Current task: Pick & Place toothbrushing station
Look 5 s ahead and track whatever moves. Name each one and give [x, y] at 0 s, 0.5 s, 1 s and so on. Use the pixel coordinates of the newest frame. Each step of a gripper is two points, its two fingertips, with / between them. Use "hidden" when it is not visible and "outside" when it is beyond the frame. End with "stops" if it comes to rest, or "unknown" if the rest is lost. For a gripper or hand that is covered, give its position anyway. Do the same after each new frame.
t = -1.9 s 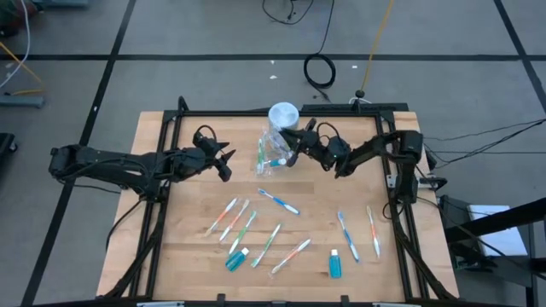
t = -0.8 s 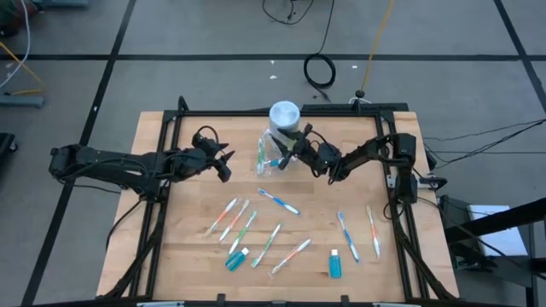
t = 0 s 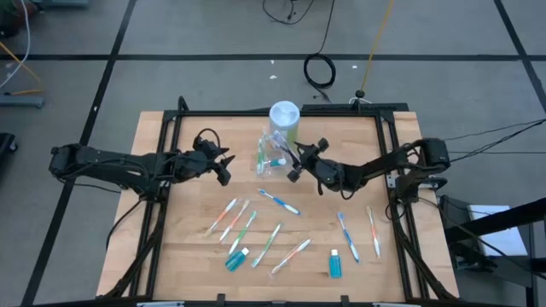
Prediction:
robot's left gripper: [230, 149]/[235, 156] [231, 148]/[236, 155] [231, 148]/[236, 154] [231, 147]/[236, 154] [231, 148]/[236, 154] [230, 148]/[236, 155] [233, 159]/[237, 166] [230, 187]/[234, 194] [222, 212]/[227, 218] [208, 228]/[212, 235] [206, 225]/[210, 233]
robot's right gripper: [288, 150]/[295, 144] [277, 136]/[282, 129] [282, 140]/[285, 135] [280, 141]/[283, 135] [281, 142]/[282, 141] [289, 145]/[289, 144] [292, 148]/[296, 144] [290, 156]/[297, 148] [291, 163]/[297, 154] stops

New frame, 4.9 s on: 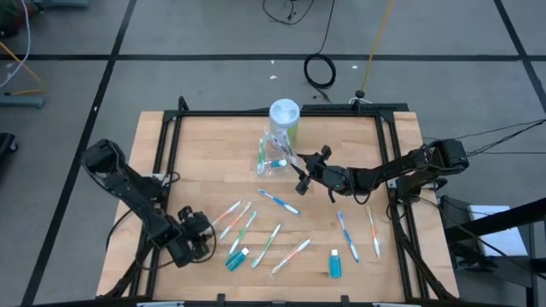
orange and white toothbrush: [224, 216] [226, 221] [231, 209] [253, 193] [266, 185] [268, 188] [271, 188] [274, 186] [273, 189] [281, 194] [286, 191]
green and white toothbrush: [242, 232] [248, 243] stops
robot's left gripper: [207, 226]/[210, 234] [207, 228]/[208, 230] [213, 216]/[214, 219] [239, 203]/[240, 204] [252, 199]/[252, 200] [252, 202]/[253, 203] [253, 196]/[254, 197] [254, 188]/[255, 190] [259, 172]/[260, 180] [259, 155]/[261, 166] [265, 168]/[264, 179]
robot's right gripper: [291, 163]/[297, 155] [290, 165]/[295, 157] [282, 189]/[282, 178] [282, 200]/[280, 190] [276, 193]/[274, 184] [276, 184]/[274, 174] [277, 183]/[276, 180] [278, 183]/[278, 181] [281, 186]/[280, 185] [287, 193]/[287, 193] [293, 185]/[293, 184]

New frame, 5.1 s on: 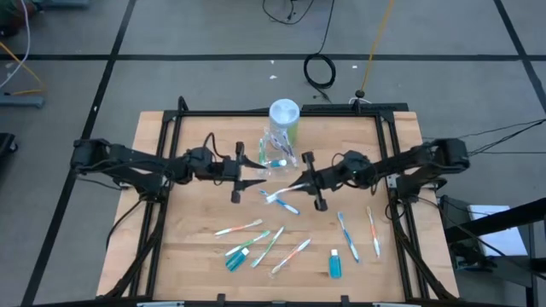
orange and white toothbrush: [287, 190] [285, 189] [282, 187] [281, 188] [279, 186] [267, 166] [259, 156] [260, 156] [259, 154] stops
robot's left gripper: [267, 169]/[267, 180] [278, 171]/[276, 187] [288, 183]/[285, 199] [287, 186]/[286, 193] [288, 187]/[288, 188] [272, 166]/[272, 167] [258, 151]/[259, 152] [260, 154]/[261, 155] [257, 150]/[259, 152] [254, 147]/[259, 153] [245, 147]/[249, 154]

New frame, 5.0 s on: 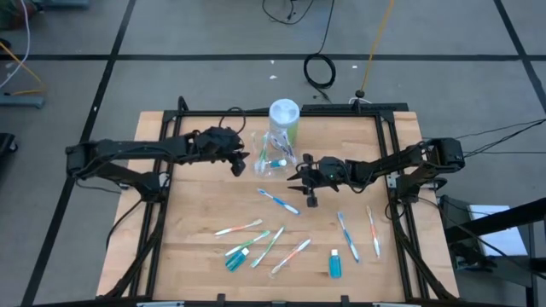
blue and white toothbrush: [279, 201] [279, 201] [279, 201] [279, 202] [280, 201] [286, 199] [289, 187] [288, 168] [287, 149] stops
robot's left gripper: [245, 147]/[249, 154] [244, 165]/[247, 173] [244, 165]/[247, 173] [245, 164]/[248, 172] stops
robot's right gripper: [287, 186]/[287, 180] [287, 191]/[288, 181] [278, 203]/[278, 192] [274, 202]/[276, 192] [279, 204]/[281, 196] [287, 201]/[287, 201] [285, 181]/[285, 180] [292, 142]/[292, 142] [285, 141]/[286, 140] [281, 147]/[282, 145] [292, 146]/[294, 144]

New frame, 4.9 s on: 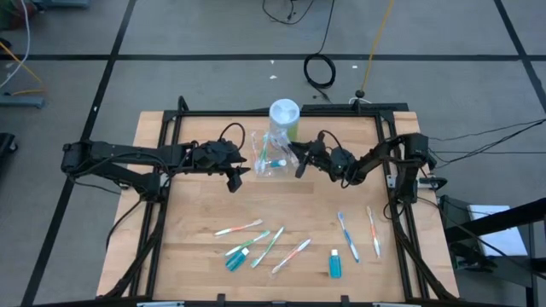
green and white toothbrush: [248, 243] [248, 243] [248, 243] [248, 243] [248, 243] [248, 243] [248, 242] [249, 238] [248, 231] [248, 227] [248, 226]
small blue mouthwash bottle: [236, 259] [236, 259] [236, 259] [236, 259] [236, 259] [236, 259] [237, 259] [238, 252] [241, 243] [241, 234] [241, 218]
robot's left gripper: [247, 160]/[250, 169] [247, 160]/[251, 168] [248, 172]/[251, 180] [246, 207]/[248, 216] [245, 233]/[246, 242] [245, 249]/[246, 258] [247, 245]/[248, 255] [246, 245]/[245, 255] [245, 233]/[244, 243] [246, 231]/[246, 237] [252, 214]/[252, 221]
robot's right gripper: [289, 145]/[290, 143] [296, 154]/[297, 152] [297, 157]/[298, 155] [295, 158]/[300, 151] [297, 155]/[302, 147] [296, 164]/[300, 157] stops

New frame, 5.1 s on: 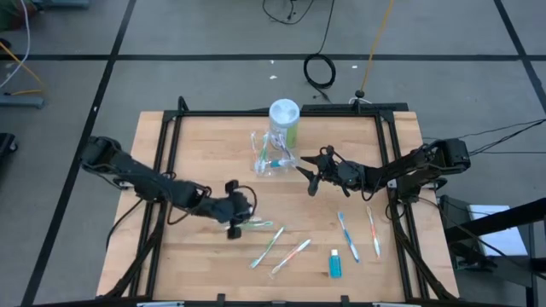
small blue mouthwash bottle: [241, 214] [267, 166] [272, 148] [273, 148] [273, 150] [274, 153] [274, 157] [274, 158] hidden hidden hidden
robot's left gripper: [255, 206]/[256, 212] [276, 157]/[279, 162] [277, 140]/[281, 144] [278, 139]/[282, 143] [278, 141]/[282, 145] [278, 141]/[284, 147] [279, 141]/[286, 150] [274, 153]/[278, 161] [282, 156]/[286, 165] stops

